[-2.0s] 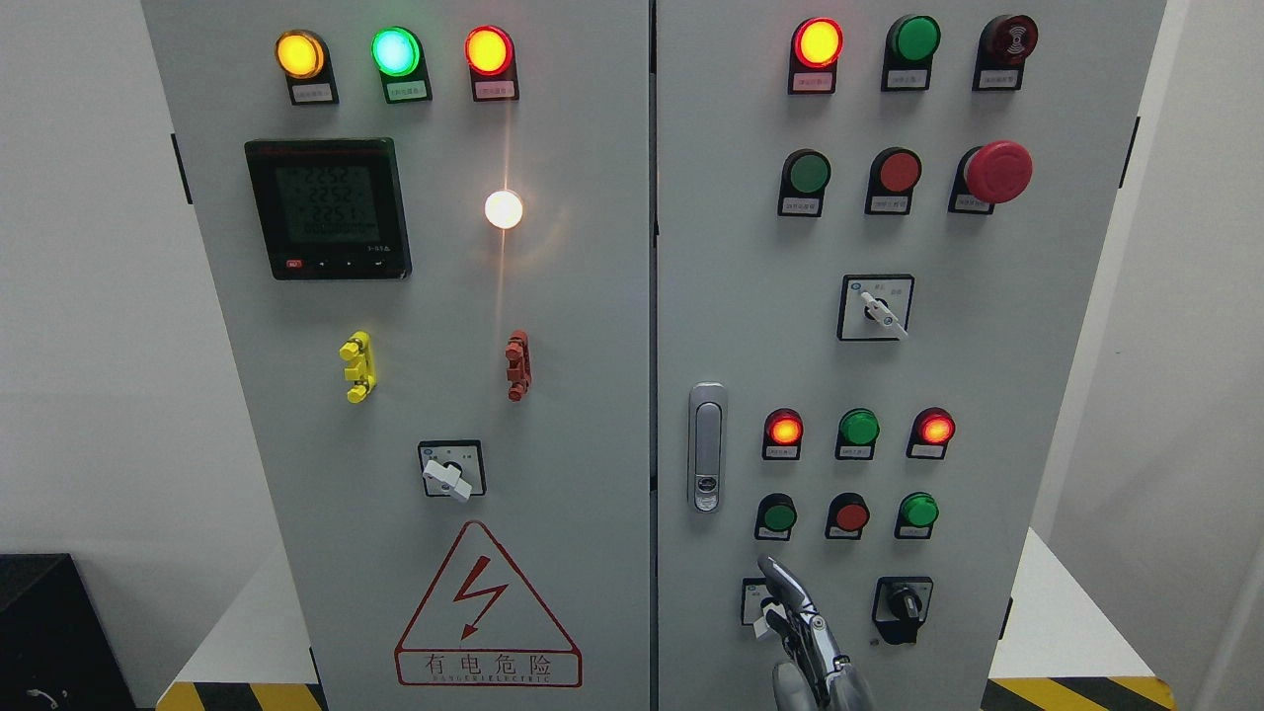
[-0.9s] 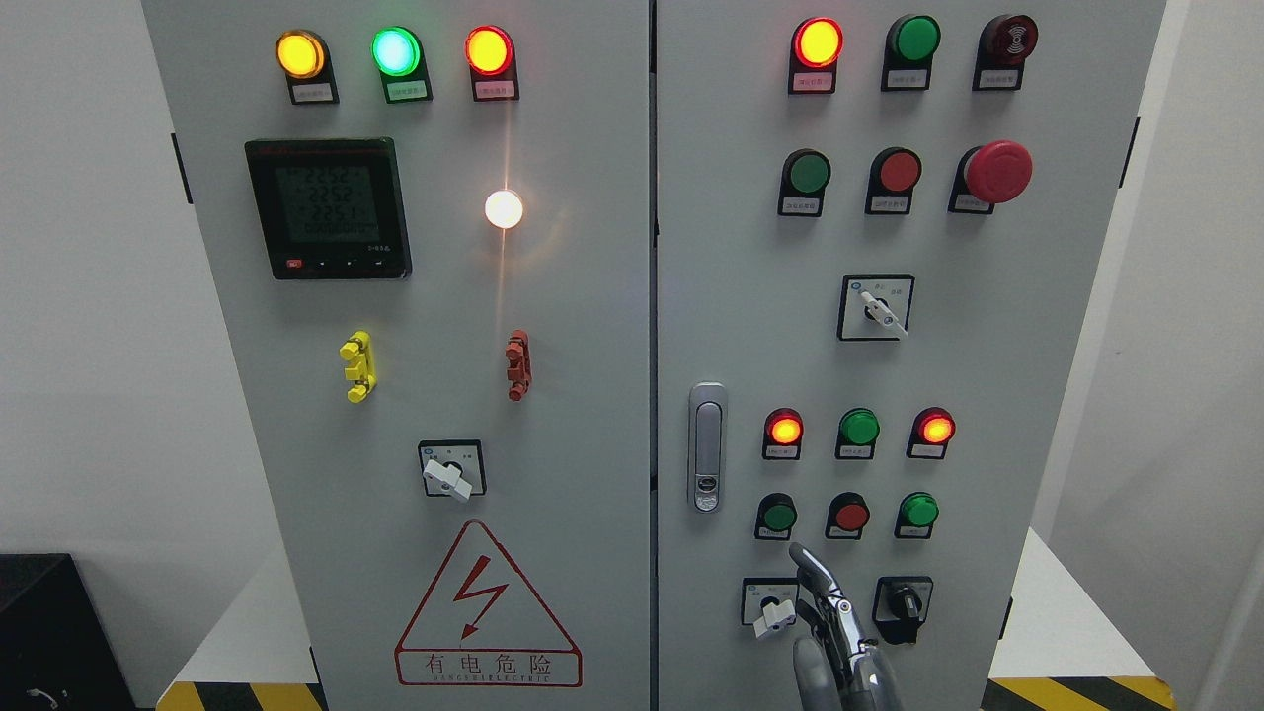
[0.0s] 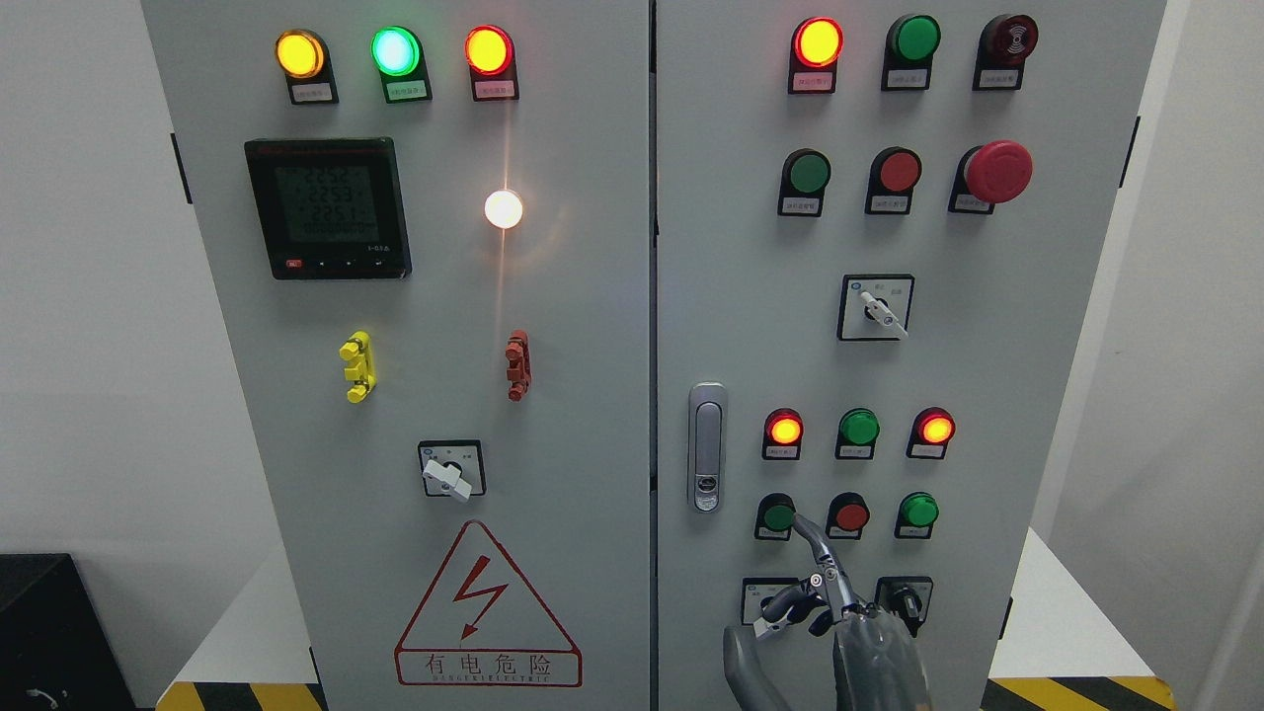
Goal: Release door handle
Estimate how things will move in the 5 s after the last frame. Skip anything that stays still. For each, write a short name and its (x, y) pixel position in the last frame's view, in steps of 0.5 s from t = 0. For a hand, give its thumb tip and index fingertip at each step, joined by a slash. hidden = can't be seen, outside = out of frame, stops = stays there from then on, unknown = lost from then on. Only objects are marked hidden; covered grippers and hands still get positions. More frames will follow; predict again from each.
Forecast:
grey five-fingered robot hand: (735, 628)/(794, 517) (685, 644)/(737, 517) (677, 650)/(721, 523) (686, 622)/(729, 504) (673, 606)/(716, 491) (662, 602)/(704, 485) (658, 599)/(700, 484) stops

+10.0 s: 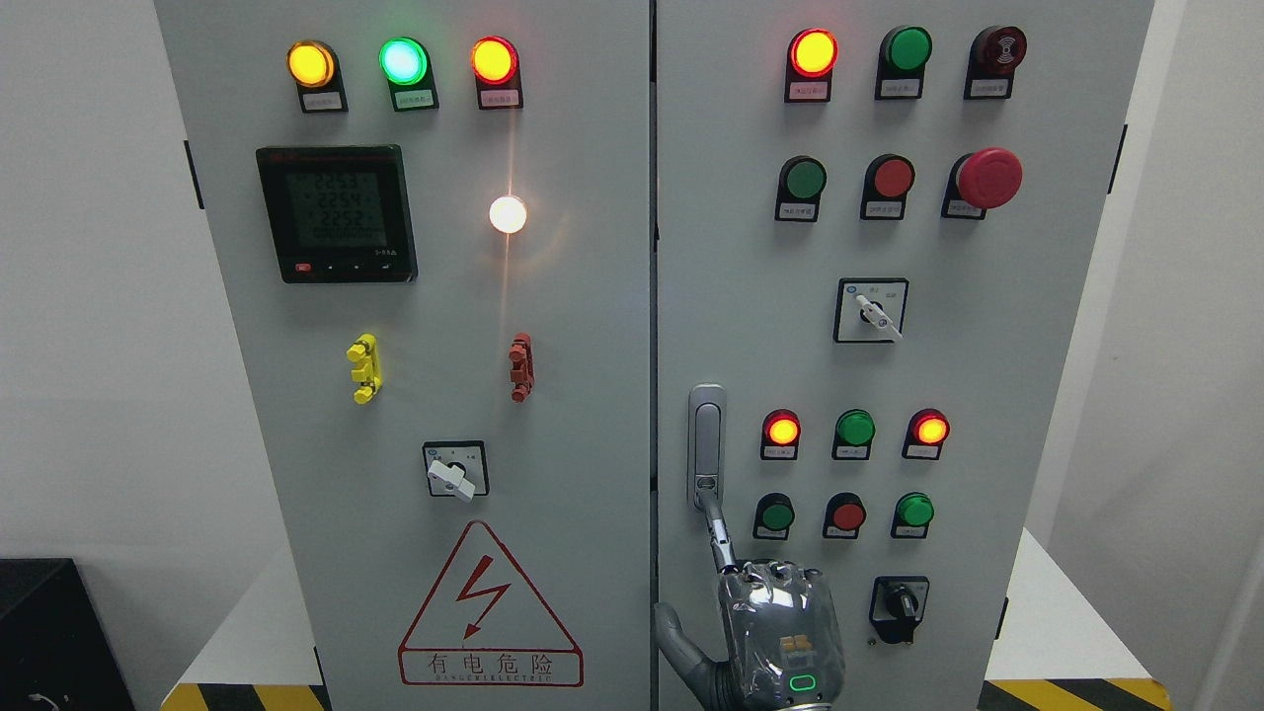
grey five-fingered robot hand: (662, 606)/(705, 492) (662, 607)/(706, 493) (662, 608)/(707, 494) (664, 614)/(705, 496) (666, 616)/(705, 496) (662, 613)/(705, 494) (663, 609)/(707, 495) (662, 608)/(705, 496) (663, 611)/(705, 497) (665, 606)/(704, 505) (666, 598)/(707, 524)

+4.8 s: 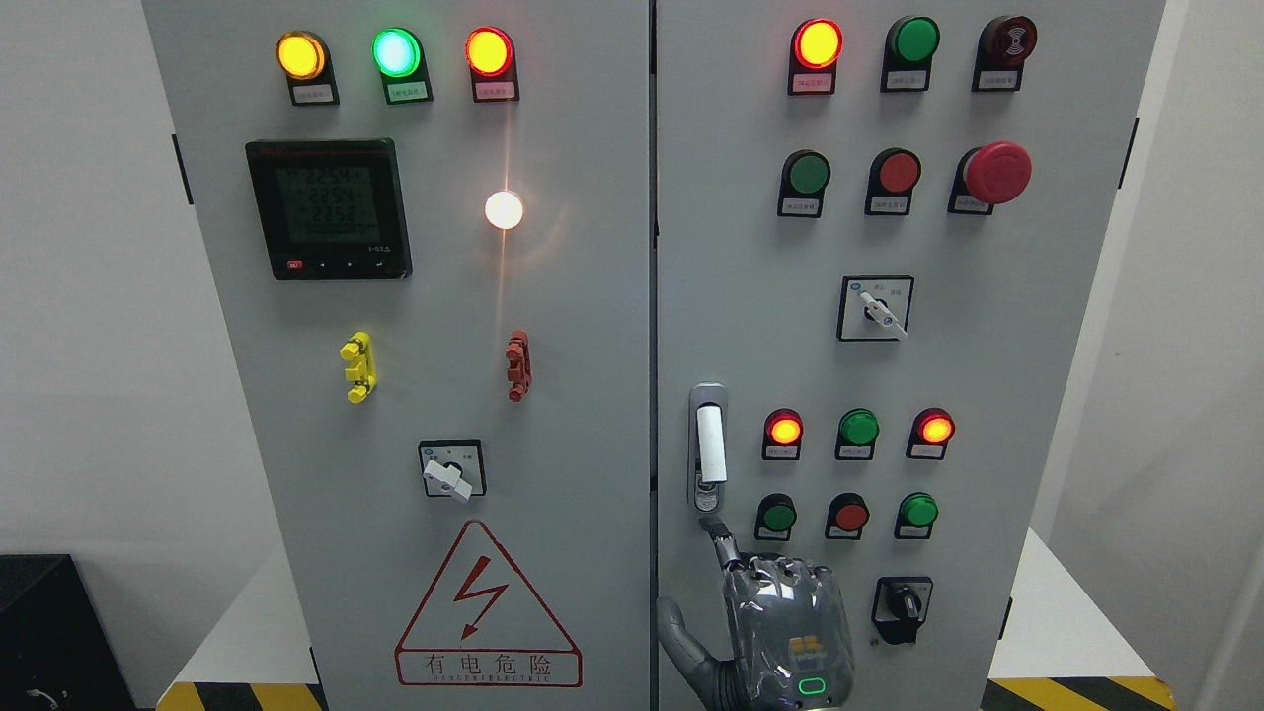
grey five-fingered robot hand: (666, 600)/(705, 519) (668, 594)/(709, 531) (673, 583)/(715, 549) (673, 565)/(725, 565) (670, 533)/(729, 555) (671, 509)/(735, 534) (684, 490)/(748, 517) (690, 481)/(753, 510) stops

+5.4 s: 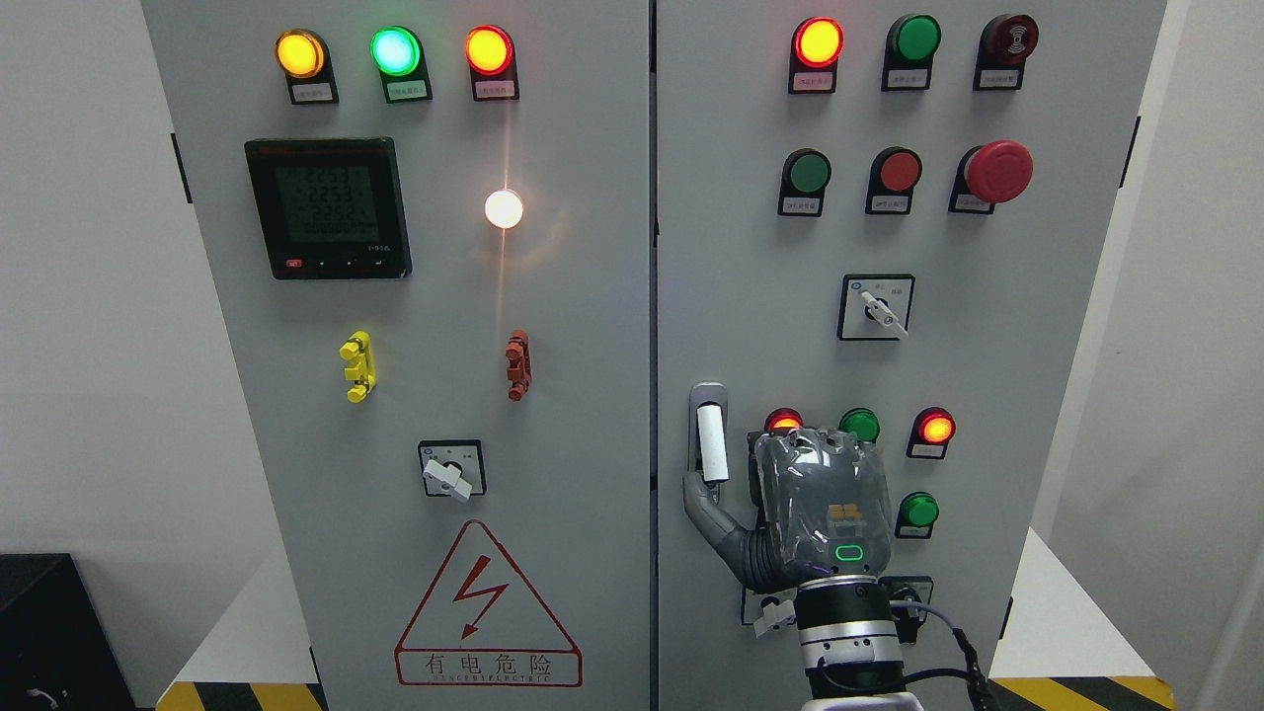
grey five-fingered robot hand: (693, 474)/(758, 506) (695, 472)/(760, 506) (697, 471)/(762, 505) (699, 469)/(763, 504) (701, 468)/(764, 504) (708, 467)/(770, 502) (714, 466)/(775, 502) (720, 466)/(778, 502) (724, 463)/(781, 501) (728, 460)/(784, 497) (732, 457)/(787, 494)

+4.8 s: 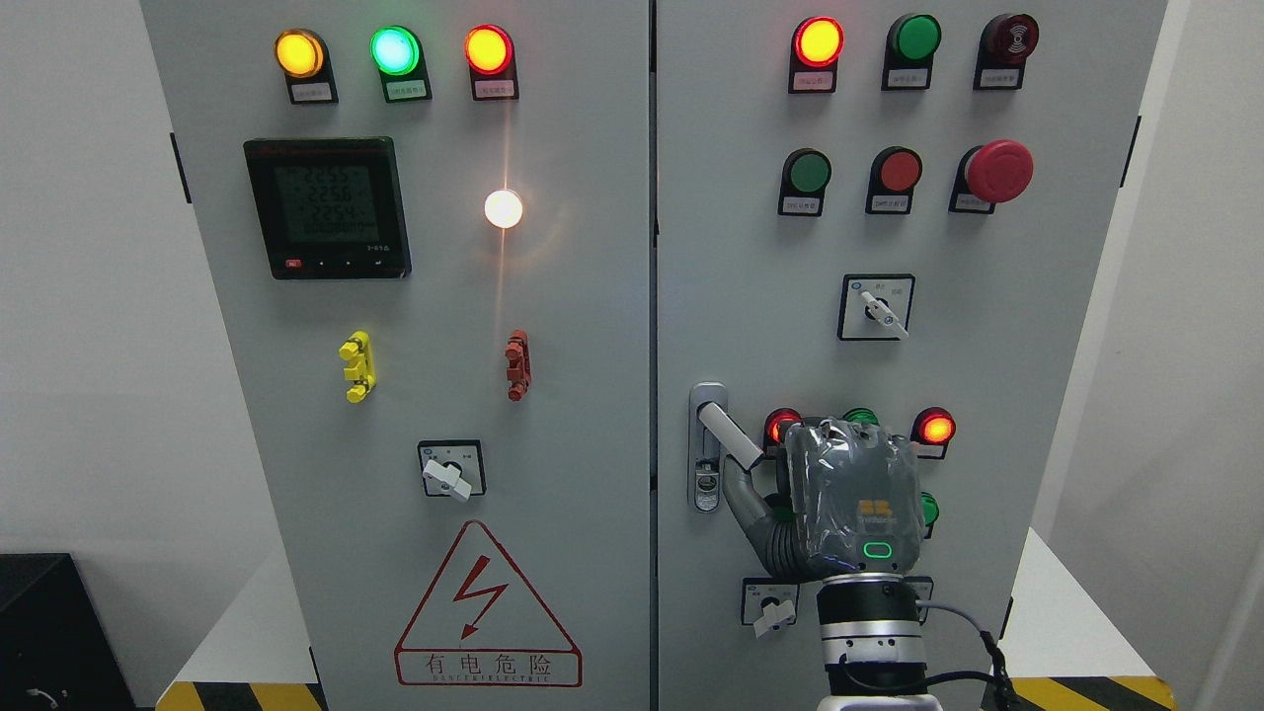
grey five-fingered robot hand: (731, 458)/(786, 496) (735, 456)/(788, 492) (737, 454)/(790, 490) (739, 453)/(791, 488) (741, 452)/(793, 486) (743, 450)/(794, 484) (745, 444)/(796, 478) (745, 442)/(798, 477) (746, 442)/(798, 479) (748, 449)/(798, 485) (753, 470)/(799, 498)

